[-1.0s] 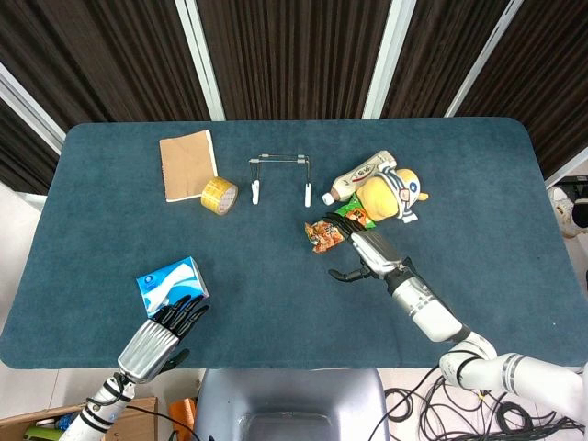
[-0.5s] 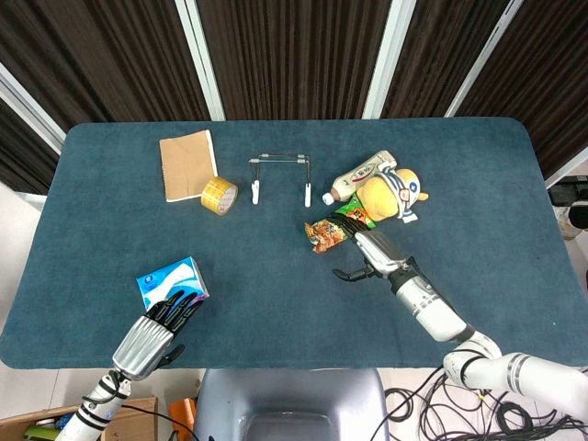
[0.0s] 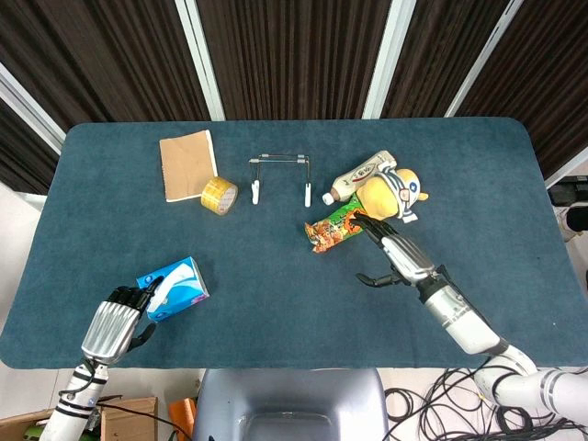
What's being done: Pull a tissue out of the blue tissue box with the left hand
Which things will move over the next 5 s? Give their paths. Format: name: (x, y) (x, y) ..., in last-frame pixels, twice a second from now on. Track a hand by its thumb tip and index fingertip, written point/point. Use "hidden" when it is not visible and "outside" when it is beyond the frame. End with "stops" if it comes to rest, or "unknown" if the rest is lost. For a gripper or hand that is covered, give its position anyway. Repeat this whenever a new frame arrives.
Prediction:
white tissue: (171, 285) (171, 285) (171, 285) (171, 285) (171, 285) (171, 285) (171, 286) (160, 287) (121, 272) (118, 266) (128, 278)
left hand: (153, 324)/(163, 277) (137, 314)/(138, 274) (148, 313)/(147, 281) (154, 314)/(153, 285) (159, 317)/(157, 291) (159, 311)/(156, 296) (155, 305)/(151, 298) (136, 287)/(130, 283) (95, 264)/(88, 264) (94, 272)/(88, 271) (104, 288)/(99, 279)
right hand: (356, 275)/(350, 220) (404, 305)/(393, 252) (437, 337)/(426, 285) (443, 351)/(430, 300) stops

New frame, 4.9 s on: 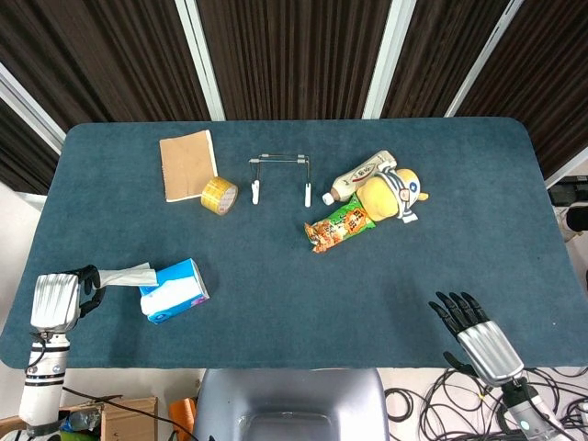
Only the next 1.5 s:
white tissue: (128, 277) (129, 282) (127, 288) (126, 290)
left hand: (104, 287)/(97, 284) (106, 291)/(104, 258) (108, 310)/(101, 260) (105, 322)/(100, 270)
right hand: (445, 353)/(429, 302) (444, 354)/(429, 303) (446, 349)/(436, 297) (463, 347)/(462, 293)

